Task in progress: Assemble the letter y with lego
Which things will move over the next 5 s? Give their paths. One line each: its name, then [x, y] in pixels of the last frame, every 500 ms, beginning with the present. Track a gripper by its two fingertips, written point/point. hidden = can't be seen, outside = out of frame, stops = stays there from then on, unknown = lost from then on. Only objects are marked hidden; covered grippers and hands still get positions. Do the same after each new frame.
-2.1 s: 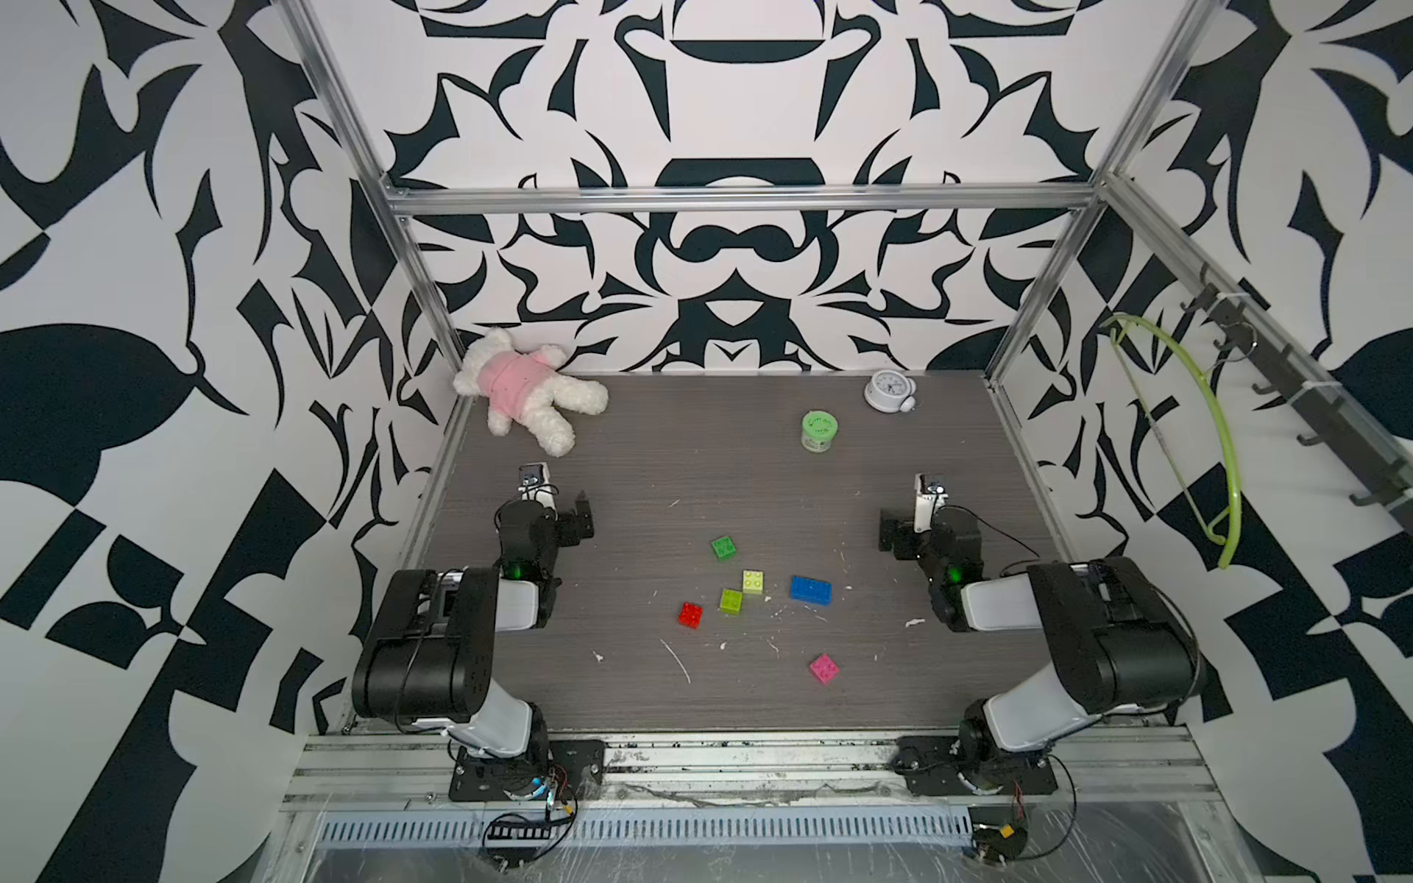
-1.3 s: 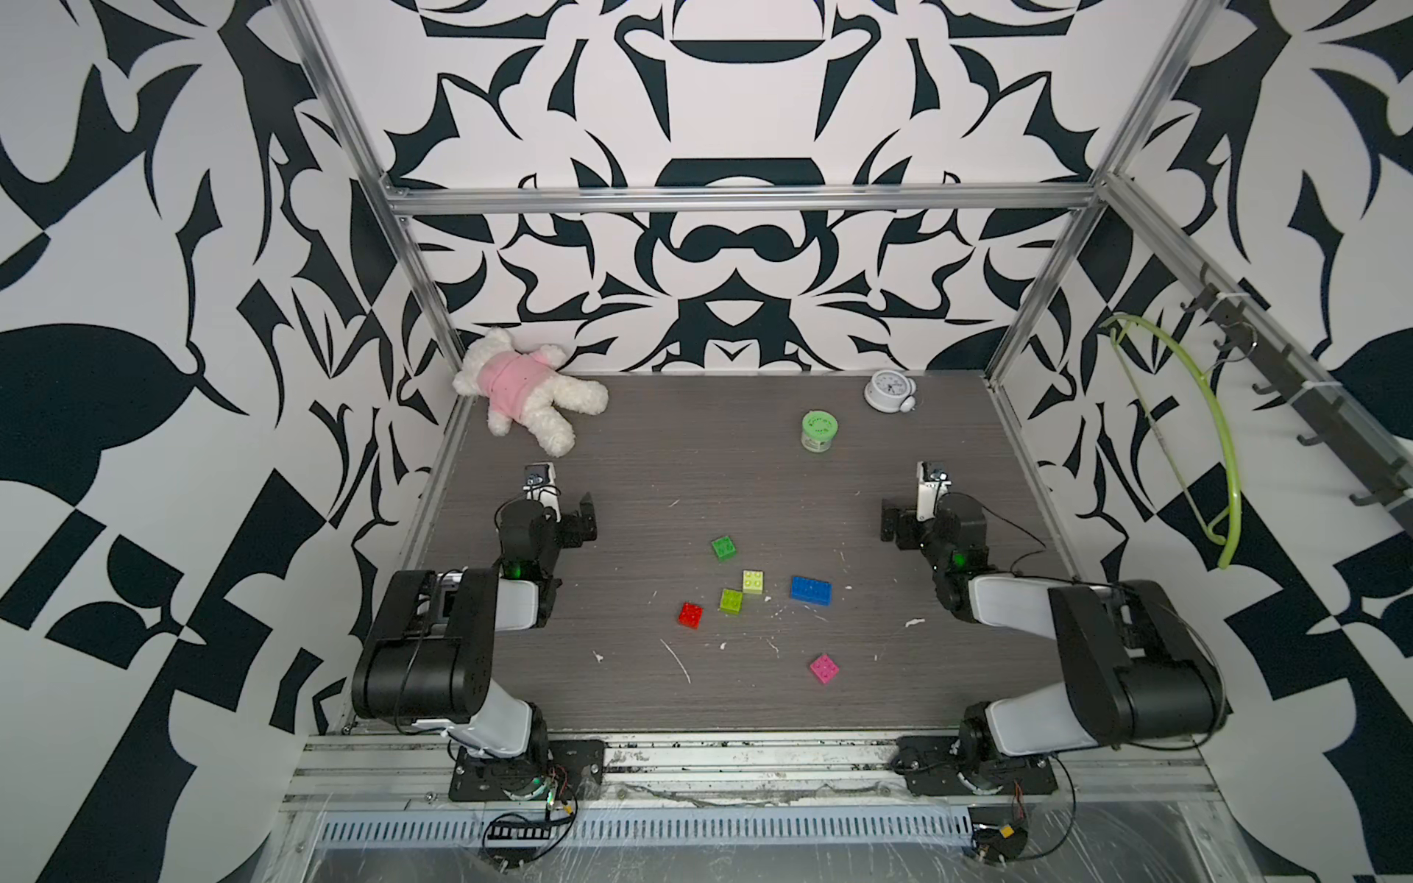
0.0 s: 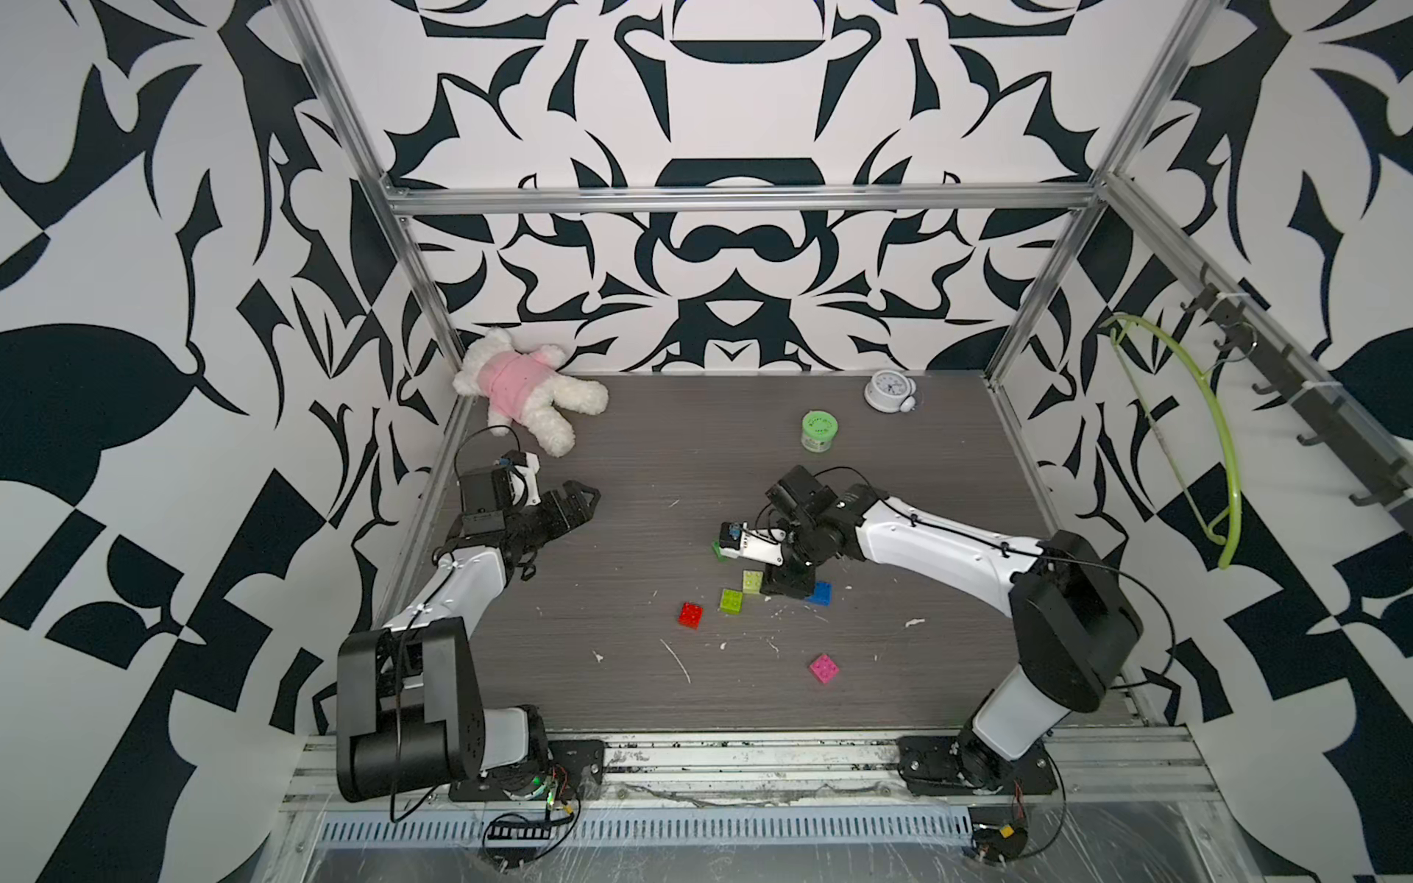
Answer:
right gripper: [762, 594]/[768, 576] [746, 592]/[753, 574] [744, 594]/[751, 576] [744, 592]/[748, 578] [744, 585]/[748, 572] [741, 599]/[747, 586] [738, 605]/[744, 592] stops

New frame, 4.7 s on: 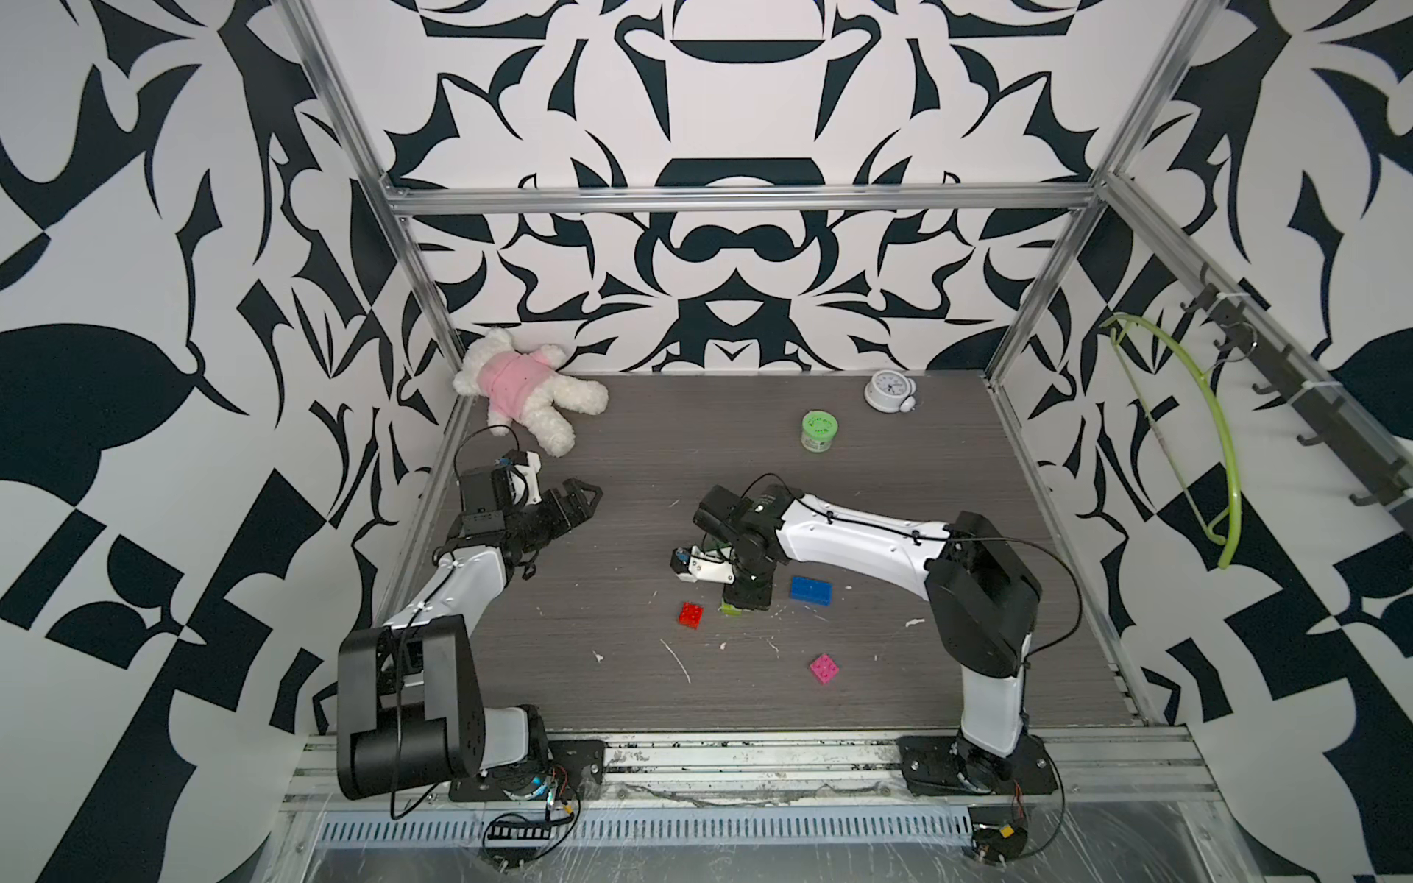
lime green lego brick: [731, 605] [731, 605] [732, 605] [733, 605] [757, 592] [776, 581] stops
right gripper: [729, 607]/[735, 594] [727, 605]/[733, 592] [728, 605]/[734, 592] [730, 605]/[735, 592] [755, 591]/[759, 578] [768, 576]/[773, 562] [761, 569]/[765, 554] [748, 559]/[743, 543] [735, 554]/[722, 538] stops

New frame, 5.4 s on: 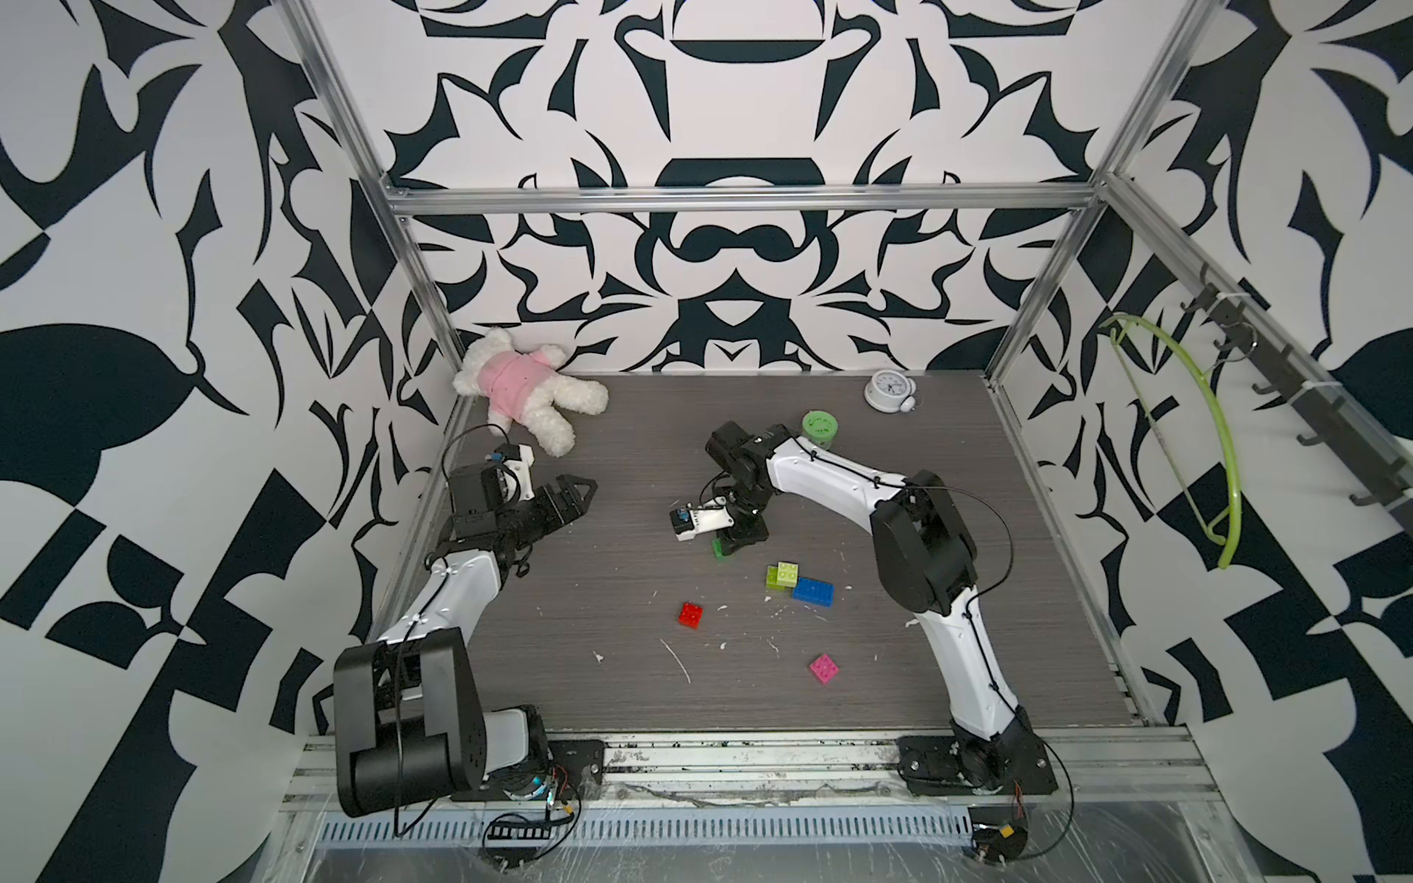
lime green lego brick: [777, 578] [777, 578] [777, 578] [777, 578] [777, 578] [777, 578] [777, 578] [776, 577] [775, 576] hidden [731, 533]
left gripper: [594, 483]/[585, 508] [594, 483]/[585, 508] [594, 483]/[585, 508] [596, 483]/[585, 508] [596, 483]/[585, 508] [596, 483]/[585, 508] [596, 483]/[585, 508] [596, 483]/[585, 508] [596, 483]/[585, 508] [616, 493]/[602, 516] [658, 513]/[641, 535]
right gripper: [731, 550]/[720, 536] [715, 550]/[715, 534] [702, 550]/[706, 534] [698, 547]/[704, 532] [765, 551]/[772, 533] [777, 583]/[784, 567] [771, 590]/[777, 572] [770, 586]/[776, 572] [769, 585]/[775, 572] [756, 564]/[758, 550] [733, 541]/[731, 525]

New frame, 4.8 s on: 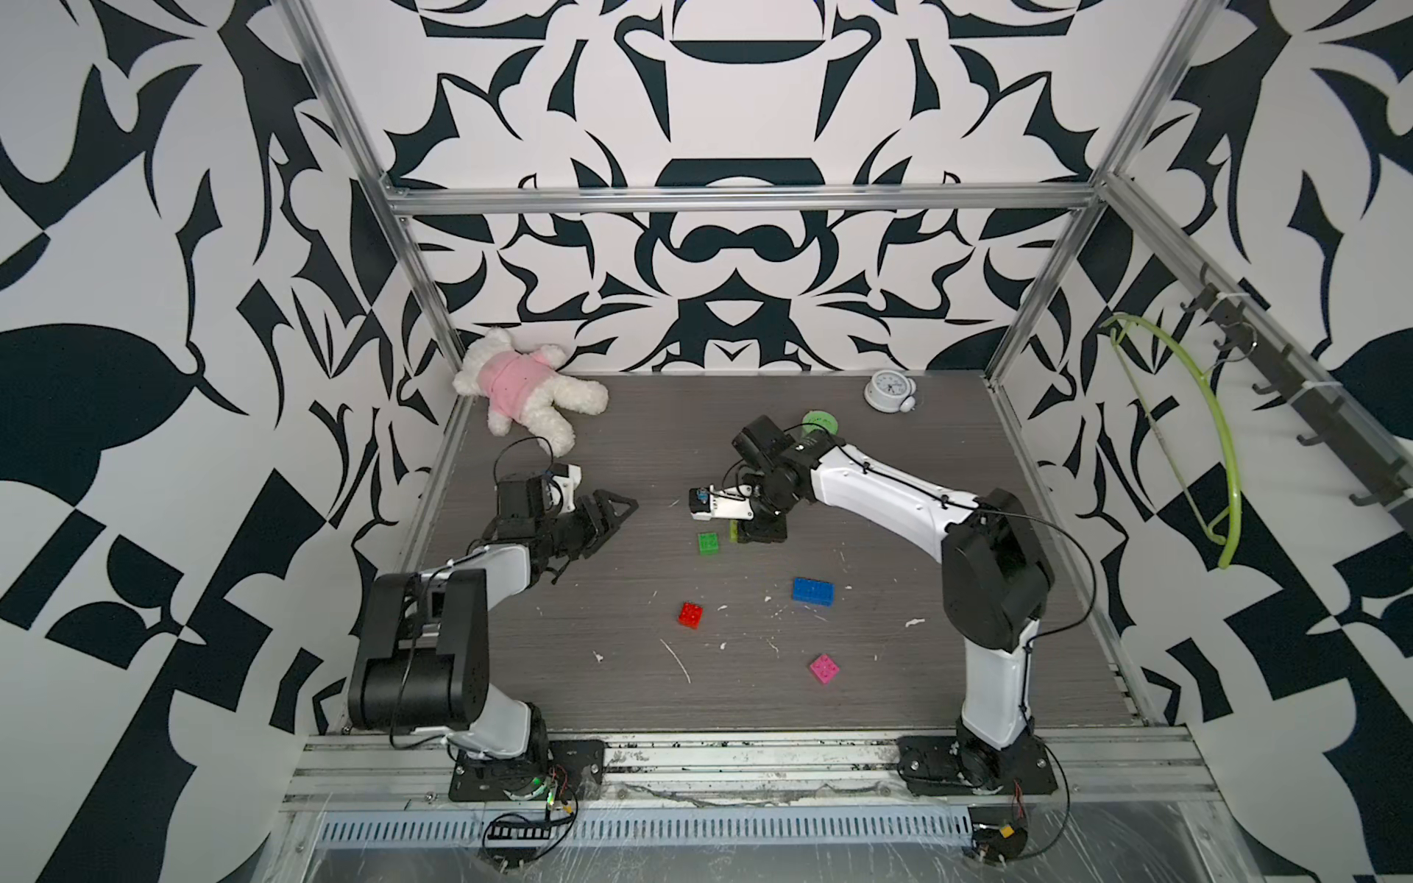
left gripper: [638, 503]/[620, 525] [680, 523]/[665, 545] [692, 534]/[679, 549] [699, 534]/[688, 548] [700, 534]/[691, 547] stops

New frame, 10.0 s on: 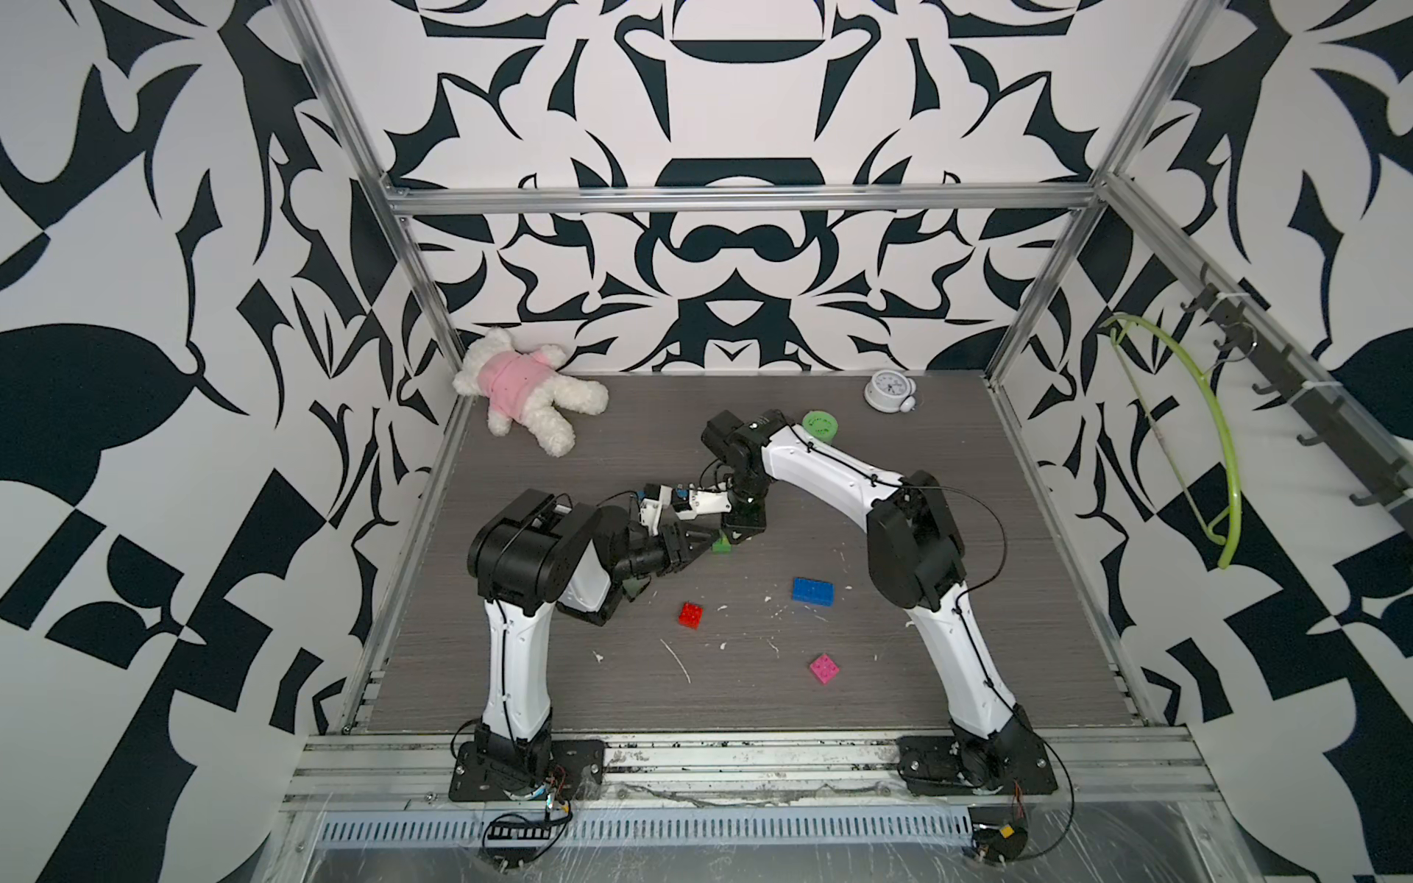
right gripper: [731, 539]/[726, 523] [731, 539]/[726, 523] [731, 539]/[726, 523] [732, 539]/[727, 523] [733, 539]/[729, 523] [732, 539]/[728, 523] [725, 541]/[723, 523] [730, 532]/[726, 513] [770, 491]/[750, 477] [767, 514]/[748, 505] [764, 519]/[746, 510]

